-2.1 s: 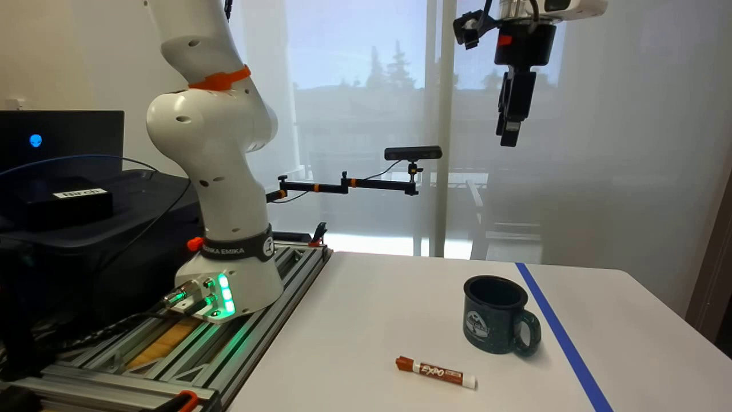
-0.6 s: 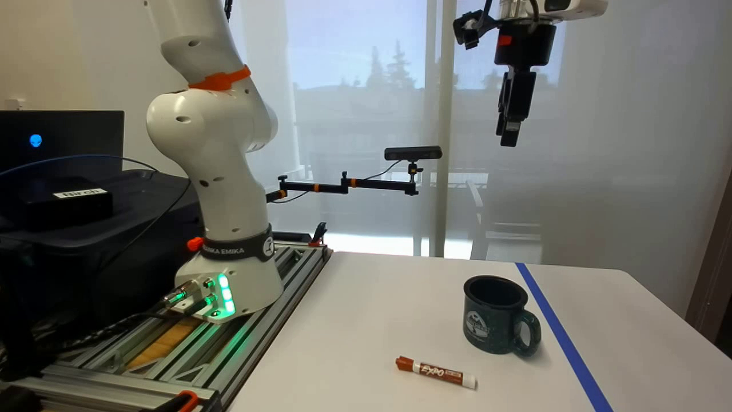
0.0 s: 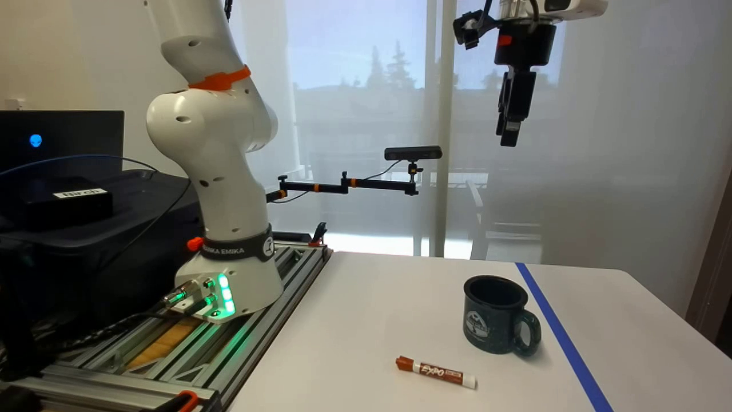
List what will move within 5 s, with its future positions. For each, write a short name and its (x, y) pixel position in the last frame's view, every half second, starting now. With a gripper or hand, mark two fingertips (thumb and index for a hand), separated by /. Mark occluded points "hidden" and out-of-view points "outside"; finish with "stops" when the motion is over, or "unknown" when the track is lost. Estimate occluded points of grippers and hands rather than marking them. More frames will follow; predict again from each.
gripper: (509, 146)/(503, 137) (501, 151)/(497, 141) (490, 156)/(488, 144) (500, 161)/(498, 147) (509, 168)/(507, 153) (515, 174)/(512, 159) (517, 176)/(512, 160) (516, 181)/(511, 164) (516, 185)/(510, 167) (516, 189)/(510, 170) (516, 191)/(510, 172)

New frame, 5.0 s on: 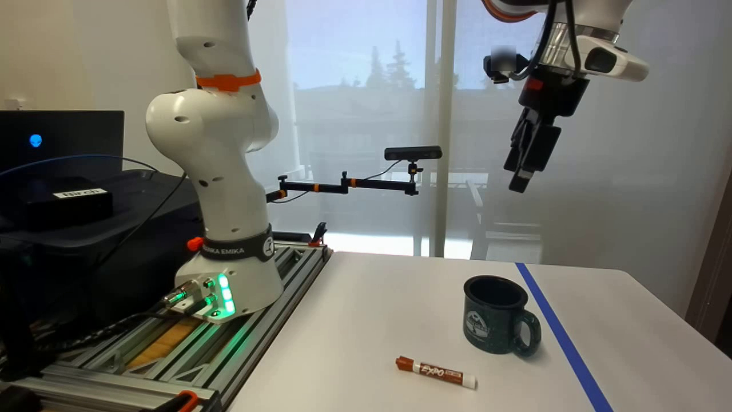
gripper: (516, 191)/(510, 172) (518, 194)/(511, 174) (522, 198)/(514, 177) (523, 198)/(515, 178) (530, 200)/(520, 180) (536, 203)/(524, 184) (550, 202)/(535, 184) (552, 196)/(536, 179) stops

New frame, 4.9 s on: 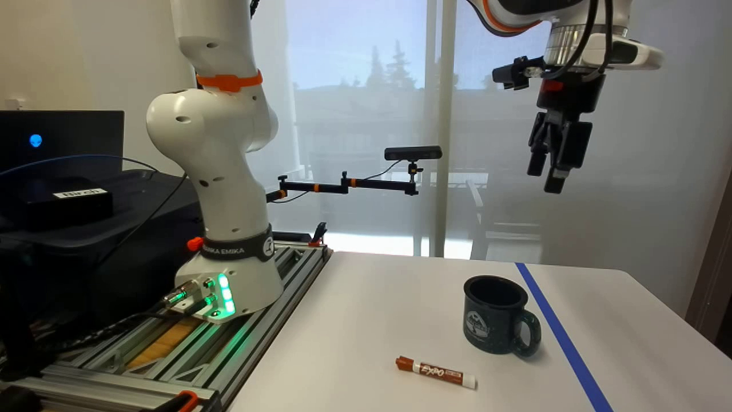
human hand: outside outside outside outside outside outside outside (180, 212)/(198, 213) (242, 227)/(241, 254) (251, 92)/(261, 136) outside

